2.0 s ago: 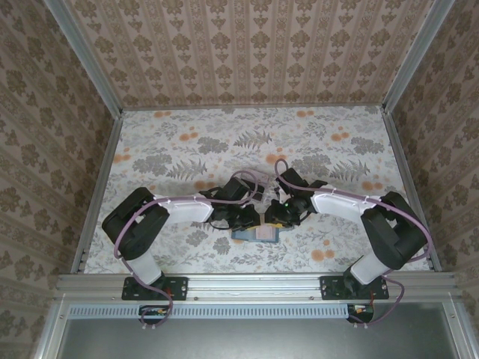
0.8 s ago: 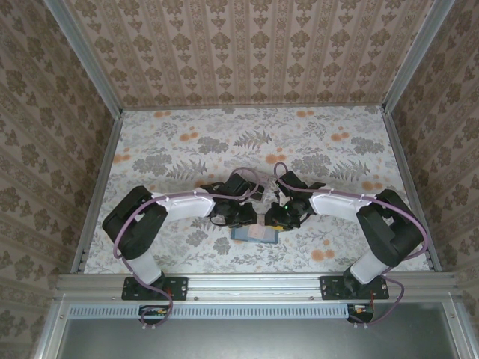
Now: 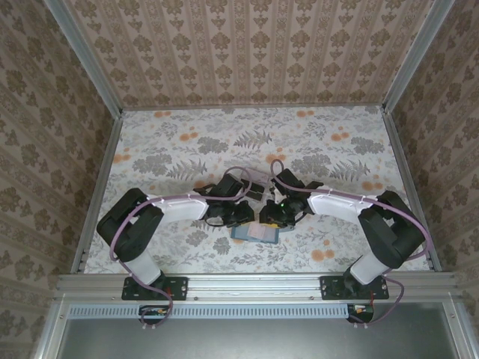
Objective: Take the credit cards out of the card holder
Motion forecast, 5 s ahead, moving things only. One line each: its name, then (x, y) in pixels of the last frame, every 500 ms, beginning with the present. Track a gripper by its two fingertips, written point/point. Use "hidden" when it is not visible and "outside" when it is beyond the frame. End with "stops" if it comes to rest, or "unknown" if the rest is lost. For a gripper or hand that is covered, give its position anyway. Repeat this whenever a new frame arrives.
robot's left gripper: (250, 221)/(253, 220) (243, 221)/(243, 221) (242, 222)/(242, 222) (243, 222)/(243, 222) (243, 222)/(243, 222) (243, 222)/(243, 222) (244, 221)/(244, 221) (253, 219)/(254, 219) (256, 223)/(258, 222) stops
robot's right gripper: (261, 223)/(267, 225) (248, 224)/(254, 226) (250, 225)/(257, 226) (248, 224)/(255, 225) (247, 224)/(254, 226) (251, 228)/(258, 229) (252, 226)/(258, 227) (260, 225)/(266, 226) (263, 227)/(269, 228) stops

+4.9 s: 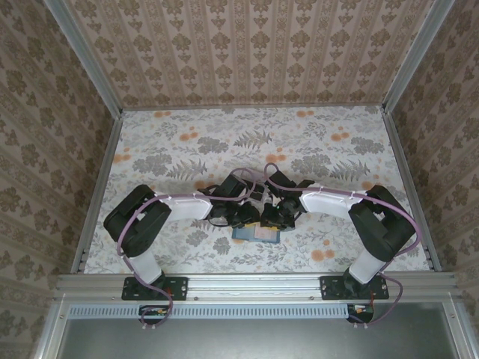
pale pink credit card: (263, 227) (264, 227) (264, 227) (264, 227) (264, 227) (264, 227) (264, 227) (262, 226) (259, 225) (258, 226) (252, 218)
robot's right gripper: (264, 227)/(269, 228) (264, 227)/(269, 228) (264, 227)/(268, 228) (267, 224)/(273, 225) (268, 226)/(274, 227) (267, 225)/(273, 226) (269, 225)/(275, 226) (271, 225)/(278, 226) stops

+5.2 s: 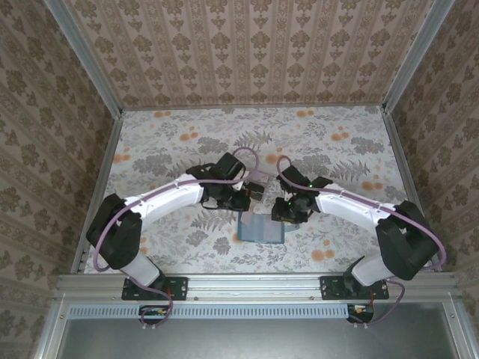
pale pink credit card: (248, 213) (242, 192) (247, 182) (249, 178) (247, 179) (245, 179) (244, 179) (244, 179) hidden (242, 178) (242, 178)
clear plastic card box: (254, 185) (254, 185) (253, 186) (253, 186) (250, 187) (245, 188) (242, 188) stops
robot's left gripper: (247, 208)/(247, 208) (242, 187)/(242, 187) (249, 171)/(249, 171) (254, 171)/(254, 171) (251, 177)/(251, 177) (243, 173)/(241, 179) (246, 155)/(245, 162) (240, 157)/(245, 162) (262, 186)/(267, 188) (271, 221)/(277, 221) (276, 223)/(283, 221)
robot's right gripper: (275, 219)/(283, 220) (291, 206)/(298, 208) (295, 208)/(302, 210) (297, 210)/(304, 213) (299, 215)/(306, 217) (299, 214)/(306, 216) (298, 214)/(305, 216) (286, 216)/(292, 219) (286, 225)/(292, 227) stops

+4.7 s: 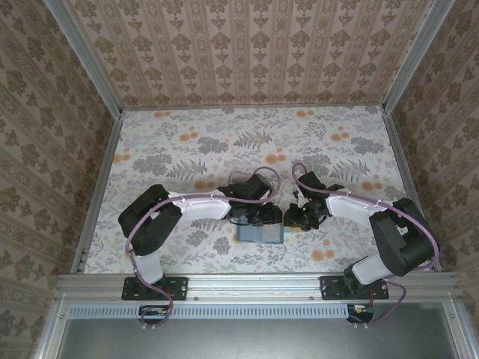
robot's left gripper: (274, 222)/(280, 221) (276, 223)/(282, 222) (274, 228)/(279, 227) (264, 226)/(273, 227) (264, 228)/(269, 229) (274, 224)/(278, 224) (272, 227)/(279, 226) (257, 227)/(268, 228) (249, 224)/(259, 227) (245, 224)/(254, 226) (241, 228)/(249, 229)

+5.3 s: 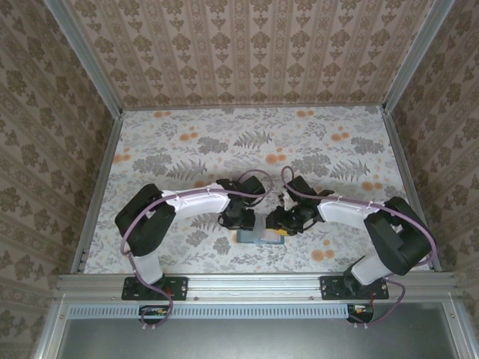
pink patterned credit card: (272, 228) (268, 227) (266, 226) (265, 225) stops
robot's left gripper: (240, 228)/(247, 228) (237, 229)/(239, 228) (234, 224)/(236, 223) (225, 221)/(228, 221) (217, 219)/(221, 218) (237, 216)/(241, 215) (258, 215)/(261, 215) (257, 220)/(259, 220) (256, 222)/(258, 222) (256, 223)/(258, 222) (251, 224)/(255, 223)
robot's right gripper: (267, 229)/(275, 232) (255, 226)/(264, 230) (249, 221)/(257, 224) (239, 222)/(248, 225) (233, 222)/(243, 225) (246, 210)/(256, 213) (266, 219)/(273, 222) stops

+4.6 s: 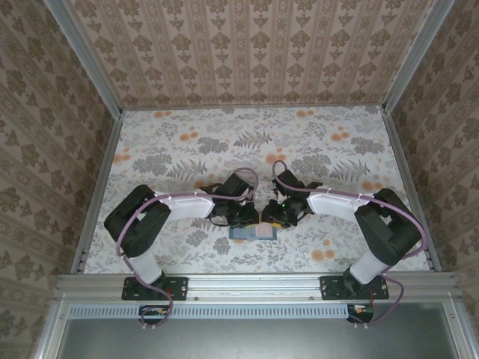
pink patterned credit card: (263, 224) (262, 224) (261, 224) (260, 224) (258, 224) (252, 222) (247, 212) (241, 197) (239, 182) (240, 178) (242, 177)
robot's left gripper: (255, 224)/(257, 223) (251, 223)/(256, 222) (251, 223)/(256, 221) (252, 223)/(256, 221) (253, 221)/(254, 221) (246, 221)/(246, 221) (245, 206)/(245, 206) (244, 193)/(244, 193) (239, 175)/(239, 175) (240, 174)/(240, 174) (242, 173)/(241, 176)
robot's right gripper: (264, 222)/(272, 224) (264, 221)/(273, 224) (263, 221)/(271, 223) (260, 223)/(267, 226) (261, 223)/(268, 225) (266, 223)/(273, 225) (266, 220)/(274, 222) (274, 216)/(282, 217) (278, 212)/(286, 214) (280, 213)/(288, 214) (282, 216)/(290, 218)

